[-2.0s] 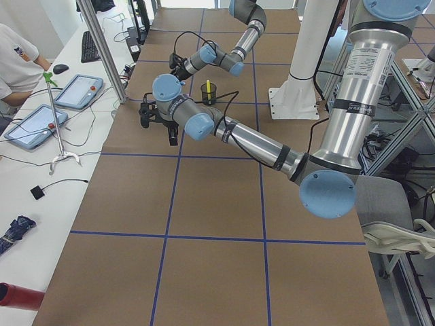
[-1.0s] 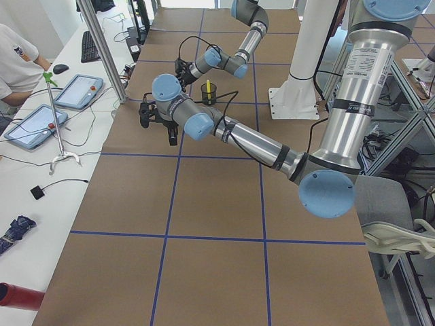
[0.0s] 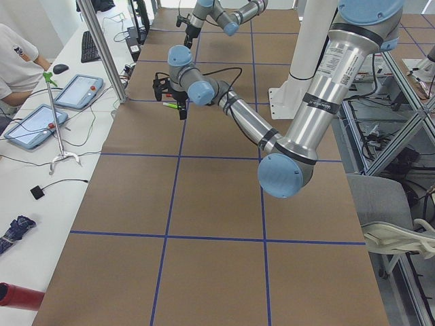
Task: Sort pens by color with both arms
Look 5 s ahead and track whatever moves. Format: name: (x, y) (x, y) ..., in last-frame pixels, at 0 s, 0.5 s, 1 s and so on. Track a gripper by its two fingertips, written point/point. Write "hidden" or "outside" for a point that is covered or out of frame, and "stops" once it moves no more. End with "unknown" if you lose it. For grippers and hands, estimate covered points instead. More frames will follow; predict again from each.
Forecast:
yellow highlighter pen: hidden (209, 92) (209, 92) (209, 92) (209, 92) (209, 92) (209, 92) (209, 91) (208, 88) (200, 80) (190, 72)
robot's left gripper: (183, 118)/(180, 102) (202, 98)/(198, 87) (210, 85)/(202, 78) (211, 79)/(202, 74) (211, 79)/(202, 73) (209, 81)/(202, 77) (211, 83)/(206, 80) (210, 83)/(208, 82) (210, 81)/(208, 80) (210, 70)/(209, 69) (203, 57)/(201, 55)
robot's right gripper: (184, 58)/(184, 52) (192, 37)/(192, 31) (196, 31)/(196, 25) stops

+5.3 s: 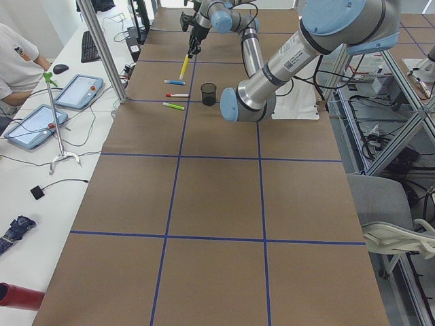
yellow highlighter pen: (184, 67) (162, 79) (148, 90) (152, 99) (157, 107) (163, 111) (169, 115) (170, 115) (170, 115) (170, 115) hidden
robot's left gripper: (189, 59)/(188, 57) (168, 71)/(169, 69) (152, 92)/(152, 89) (156, 106)/(158, 103) (164, 105)/(165, 102) (169, 104)/(170, 102) (171, 108)/(174, 102) (174, 105)/(179, 92) (169, 108)/(174, 95) (158, 129)/(166, 116) (152, 159)/(162, 144)

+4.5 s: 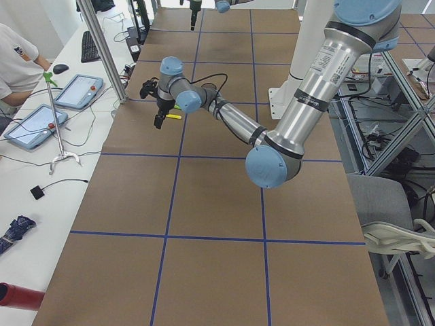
robot's left gripper: (159, 128)/(166, 115) (152, 158)/(163, 143) (161, 185)/(169, 165) (171, 197)/(177, 177) (173, 200)/(179, 179) (175, 199)/(181, 178) (177, 198)/(183, 177) (177, 196)/(183, 175) stops
robot's right gripper: (193, 31)/(194, 24) (190, 27)/(191, 20) (194, 21)/(194, 15) (202, 18)/(202, 12) (206, 16)/(206, 10) stops

